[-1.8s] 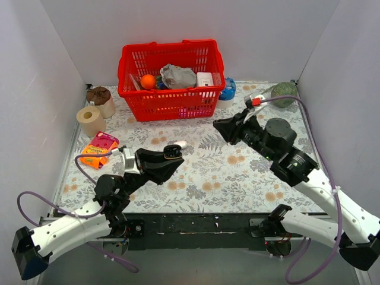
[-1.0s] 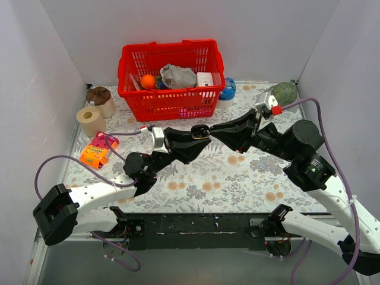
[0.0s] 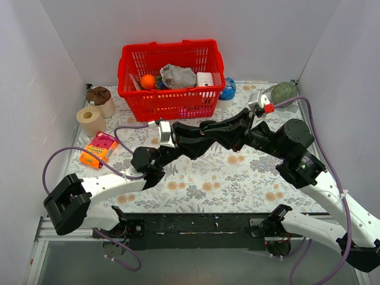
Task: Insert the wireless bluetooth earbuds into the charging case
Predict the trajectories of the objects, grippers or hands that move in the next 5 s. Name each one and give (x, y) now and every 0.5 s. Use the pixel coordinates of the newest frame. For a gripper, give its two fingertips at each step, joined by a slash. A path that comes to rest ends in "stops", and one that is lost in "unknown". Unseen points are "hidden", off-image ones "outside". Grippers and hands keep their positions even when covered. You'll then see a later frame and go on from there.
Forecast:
black charging case: (208, 128) (208, 128) (208, 128) (209, 128) (209, 128) (209, 128) (208, 128) (205, 129) (190, 132) (193, 116) (205, 99)
robot's left gripper: (216, 129)/(219, 135) (216, 129)/(219, 136) (217, 129)/(219, 136) (217, 129)/(220, 136) (218, 129)/(220, 136) (218, 129)/(220, 136) (218, 129)/(220, 136) (212, 130)/(215, 136) (189, 138)/(192, 144) (203, 113)/(207, 118) (219, 99)/(224, 104)
robot's right gripper: (205, 129)/(207, 126) (204, 129)/(205, 125) (206, 128)/(208, 124) (205, 128)/(206, 125) (205, 128)/(206, 125) (207, 128)/(208, 125) (208, 130)/(210, 126) (210, 128)/(212, 125) (222, 127)/(225, 125) (211, 106)/(214, 102) (208, 92)/(211, 88)

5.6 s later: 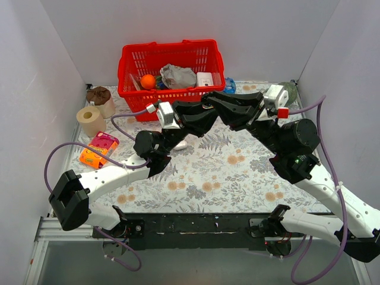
black charging case: (210, 100) (210, 100) (210, 100) (210, 100) (211, 100) (210, 100) (206, 104) (205, 106) (205, 107) (205, 108) (203, 110)
robot's left gripper: (218, 99)/(222, 106) (218, 99)/(222, 106) (218, 99)/(222, 106) (218, 100)/(223, 106) (219, 100)/(223, 106) (217, 101)/(222, 107) (212, 104)/(217, 110) (213, 107)/(217, 113) (213, 107)/(217, 113) (212, 108)/(217, 114) (209, 109)/(214, 115)
robot's right gripper: (209, 96)/(212, 92) (205, 100)/(208, 96) (204, 102)/(207, 98) (205, 103)/(208, 100) (205, 104)/(209, 99) (195, 112)/(210, 95) (222, 86)/(243, 70) (199, 102)/(220, 88) (204, 105)/(225, 89) stops

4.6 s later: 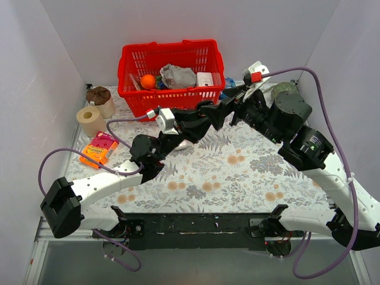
black charging case: (205, 108) (202, 110) (193, 116) (178, 127) (184, 125) (187, 122) (187, 122) (186, 122) (182, 121) (179, 118) (180, 114)
black earbud: hidden hidden hidden (182, 129) (187, 127) hidden hidden hidden hidden (182, 120) hidden
robot's left gripper: (212, 109)/(217, 115) (209, 109)/(213, 115) (201, 113)/(205, 118) (185, 131)/(188, 137) (192, 124)/(196, 130) (194, 121)/(199, 126) (195, 121)/(199, 127) (194, 122)/(199, 128) (193, 123)/(197, 129) (186, 116)/(191, 121) (187, 113)/(192, 118)
robot's right gripper: (203, 106)/(223, 90) (205, 105)/(226, 91) (208, 100)/(230, 85) (201, 121)/(217, 101) (181, 133)/(197, 110) (186, 129)/(207, 109) (186, 124)/(208, 105) (186, 123)/(208, 104) (184, 120)/(207, 101) (187, 119)/(209, 99) (175, 122)/(196, 102)

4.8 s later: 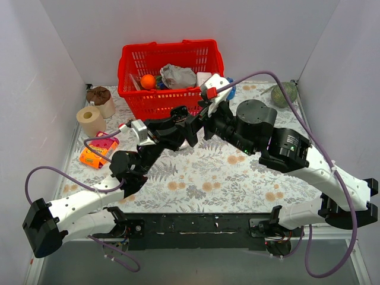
black charging case: (179, 114) (181, 115) (182, 116) (183, 116) (182, 116) (181, 121) (180, 125) (180, 126) (179, 127) (179, 130) (180, 131)
black earbud: (183, 116) hidden hidden hidden (185, 118) (185, 123) (184, 127) (184, 127) (182, 129) (182, 131) hidden
robot's left gripper: (187, 113)/(192, 117) (189, 114)/(193, 119) (190, 116)/(194, 121) (190, 117)/(195, 122) (189, 116)/(194, 122) (187, 122)/(191, 128) (189, 125)/(193, 132) (189, 125)/(193, 132) (186, 127)/(189, 134) (188, 130)/(191, 137) (189, 131)/(192, 138)
robot's right gripper: (176, 123)/(197, 103) (173, 119)/(195, 100) (176, 117)/(198, 99) (178, 118)/(200, 100) (180, 120)/(202, 101) (189, 119)/(211, 99) (178, 129)/(197, 107) (181, 127)/(200, 106) (196, 119)/(217, 99) (183, 126)/(202, 105) (179, 127)/(198, 106)

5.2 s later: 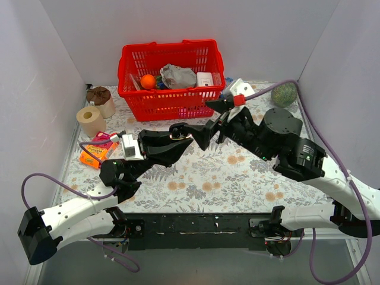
black charging case: (180, 131) (180, 132) (182, 131) (183, 131) (182, 131) (181, 131) (179, 131) (181, 133) (183, 135) (185, 138) (185, 140)
robot's left gripper: (189, 131)/(192, 138) (190, 131)/(193, 138) (192, 131)/(195, 139) (192, 130)/(195, 137) (189, 129)/(192, 137) (189, 129)/(192, 137) (189, 130)/(192, 138) (189, 130)/(192, 138) (193, 137)/(195, 145) stops
robot's right gripper: (185, 124)/(205, 103) (179, 124)/(198, 101) (175, 125)/(194, 103) (177, 127)/(196, 106) (196, 118)/(217, 98) (191, 123)/(212, 103) (187, 123)/(208, 103) (189, 126)/(209, 106) (190, 113)/(213, 94) (184, 122)/(204, 102) (181, 129)/(200, 107)

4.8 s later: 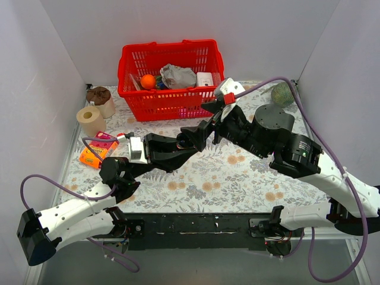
black charging case: (186, 140) (183, 138) (181, 137) (181, 140) (182, 144) (184, 142) (184, 142) (181, 143) (177, 162) (180, 183) (187, 182)
robot's left gripper: (195, 140)/(197, 148) (191, 136)/(194, 144) (189, 136)/(192, 144) (190, 137)/(192, 145) (192, 140)/(193, 149) (193, 139)/(195, 148) (192, 140)/(194, 149) (192, 140)/(194, 147) (186, 172)/(184, 180) (191, 183)/(189, 192) (195, 183)/(194, 191)
robot's right gripper: (181, 128)/(200, 106) (195, 130)/(214, 109) (195, 128)/(215, 108) (190, 131)/(209, 110) (188, 135)/(205, 112) (202, 131)/(220, 108) (193, 135)/(210, 111) (189, 142)/(204, 117) (212, 148)/(229, 126) (198, 169)/(207, 143) (194, 177)/(199, 148)

